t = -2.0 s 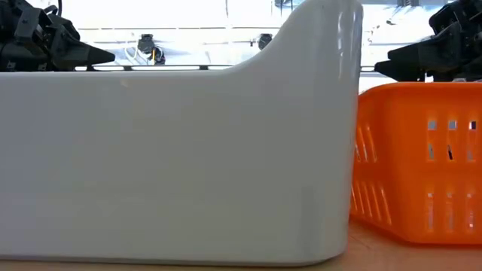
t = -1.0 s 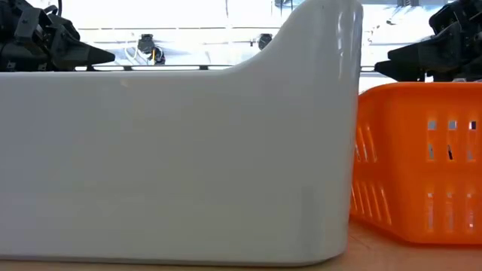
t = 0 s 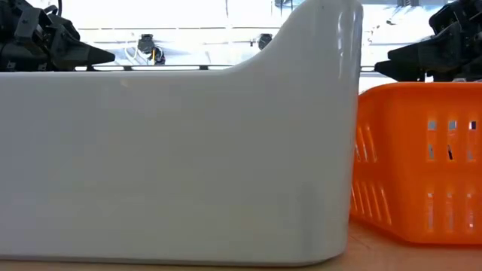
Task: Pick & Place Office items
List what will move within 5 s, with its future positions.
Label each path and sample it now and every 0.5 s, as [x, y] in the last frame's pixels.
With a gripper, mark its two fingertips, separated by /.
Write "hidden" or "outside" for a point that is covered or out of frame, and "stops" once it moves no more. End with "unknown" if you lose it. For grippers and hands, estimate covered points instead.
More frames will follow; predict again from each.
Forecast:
right gripper: [388, 55]/[374, 68] [388, 55]/[374, 68] [388, 54]/[374, 67] [387, 41]/[376, 69] [374, 54]/[371, 78] [357, 57]/[359, 82] [319, 101]/[327, 118] [303, 149]/[313, 159] [298, 176]/[308, 183] [297, 181]/[307, 187] [297, 182]/[306, 188]

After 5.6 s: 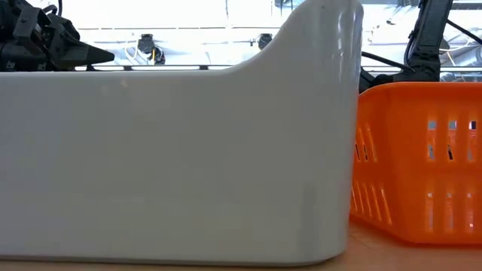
right gripper: [297, 184]/[306, 189] [297, 184]/[306, 189] [298, 185]/[304, 188] [299, 186]/[303, 188] [300, 186]/[303, 188] [300, 186]/[303, 188] [302, 176]/[305, 178] [307, 158]/[310, 160] [310, 138]/[313, 142] [309, 119]/[312, 123] [310, 100]/[313, 104]

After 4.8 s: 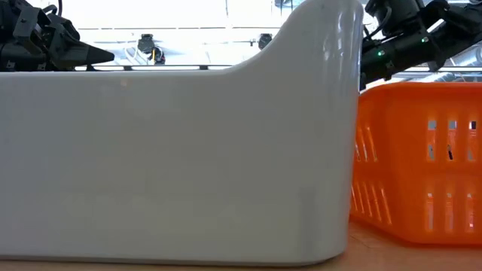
right gripper: [309, 108]/[312, 111] [312, 90]/[315, 94] [315, 77]/[319, 81] [319, 70]/[324, 74] [327, 66]/[334, 70] [339, 59]/[347, 63] [360, 43]/[369, 51] [392, 20]/[402, 33] [421, 8]/[433, 16] [431, 0]/[443, 6] [410, 8]/[421, 20]

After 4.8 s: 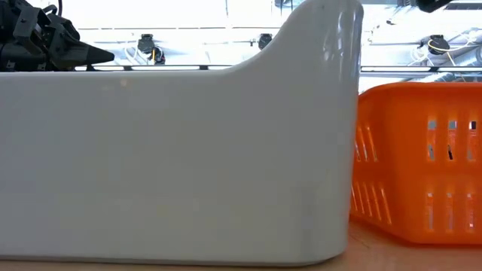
blue office item: hidden hidden hidden [457, 84] [458, 96] [457, 115] [456, 119] [456, 149] [456, 200] [456, 211] [456, 211]
right gripper: [414, 0]/[426, 8] [404, 20]/[415, 36] [393, 41]/[405, 64] [385, 55]/[397, 83] [381, 61]/[392, 88] [382, 71]/[392, 98] [381, 74]/[392, 101] [381, 72]/[394, 103] [380, 72]/[396, 107] [380, 71]/[396, 108] [378, 53]/[396, 92]

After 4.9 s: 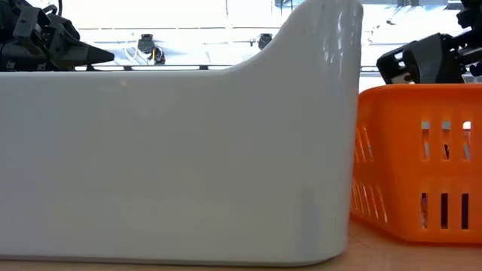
right gripper: [377, 61]/[395, 99] [380, 21]/[399, 64] [383, 19]/[402, 61] [377, 35]/[369, 66] [361, 53]/[357, 72] [348, 102]/[354, 107] [342, 114]/[351, 119] [336, 127]/[349, 132] [329, 143]/[345, 148] [316, 154]/[332, 159] [304, 154]/[320, 161]

